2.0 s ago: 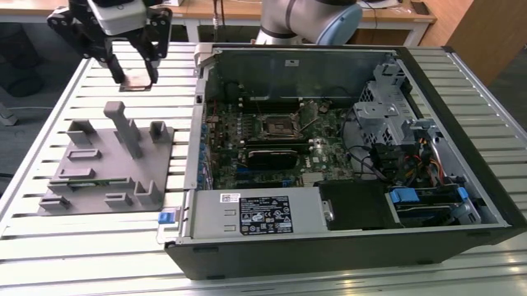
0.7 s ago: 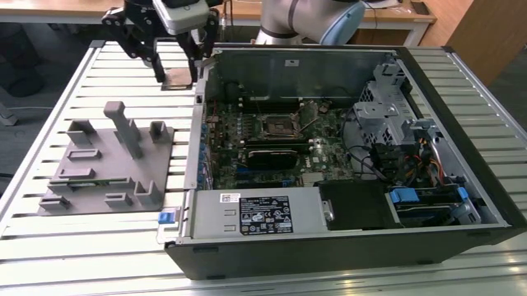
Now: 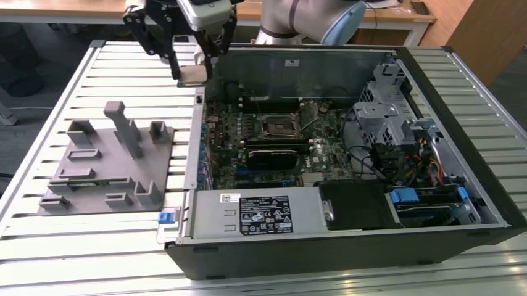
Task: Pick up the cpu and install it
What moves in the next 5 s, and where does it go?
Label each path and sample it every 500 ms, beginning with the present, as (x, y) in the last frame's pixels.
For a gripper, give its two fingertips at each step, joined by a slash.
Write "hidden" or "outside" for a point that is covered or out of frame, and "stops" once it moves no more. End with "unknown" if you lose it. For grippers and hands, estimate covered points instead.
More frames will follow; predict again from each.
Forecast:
square silver CPU chip: (193, 76) (204, 74) (216, 72) (230, 70) (243, 68) (255, 66) (267, 65) (277, 64) (286, 63) (290, 62) (291, 62)
gripper: (210, 79)/(182, 79) (221, 76)/(193, 77) (233, 75)/(206, 75) (247, 74)/(220, 74) (259, 72)/(232, 72) (269, 70)/(244, 70) (281, 68)/(255, 68) (291, 67)/(266, 67) (299, 66)/(274, 66) stops

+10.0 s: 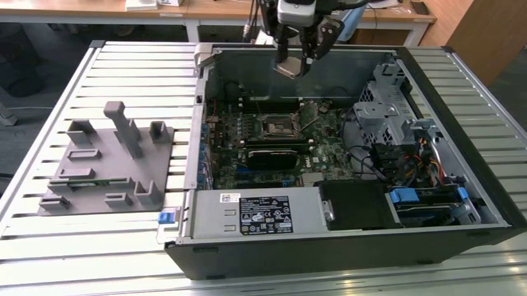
gripper: (302, 76)/(283, 66) (302, 77)/(284, 66) (301, 78)/(285, 66) (300, 80)/(285, 67) (299, 81)/(286, 67) (298, 82)/(287, 68) (297, 83)/(288, 69) (296, 84)/(289, 69) (295, 85)/(290, 70) stops

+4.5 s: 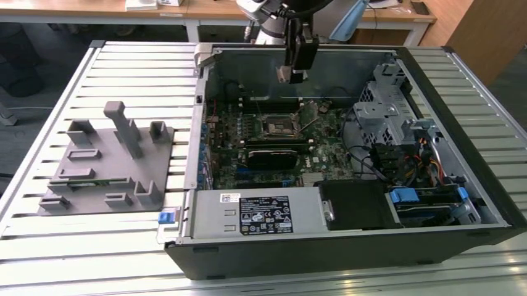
square silver CPU chip: (291, 75) (290, 77) (290, 79) (289, 82) (289, 85) (288, 89) (288, 91) stops
gripper: (294, 86)/(290, 71) (294, 87)/(290, 73) (293, 90)/(289, 76) (293, 93)/(289, 79) (292, 97)/(288, 82) (291, 100)/(288, 85) (290, 101)/(287, 86) (289, 103)/(286, 89) stops

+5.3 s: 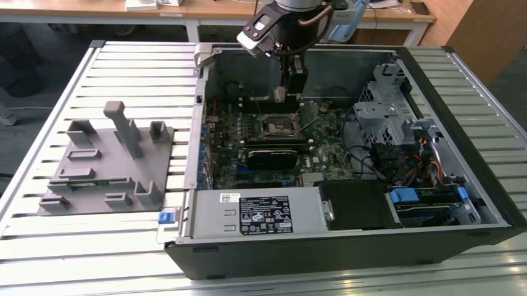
square silver CPU chip: (287, 95) (287, 95) (286, 96) (286, 97) (286, 100) (285, 103) (285, 106) (284, 108) (284, 110) (283, 112) (283, 114)
gripper: (289, 106)/(286, 91) (289, 106)/(286, 91) (289, 107)/(285, 92) (288, 108)/(285, 94) (288, 111)/(285, 97) (287, 114)/(284, 100) (287, 118)/(284, 104) (286, 121)/(283, 107) (285, 122)/(282, 108) (285, 124)/(282, 110) (283, 126)/(280, 112)

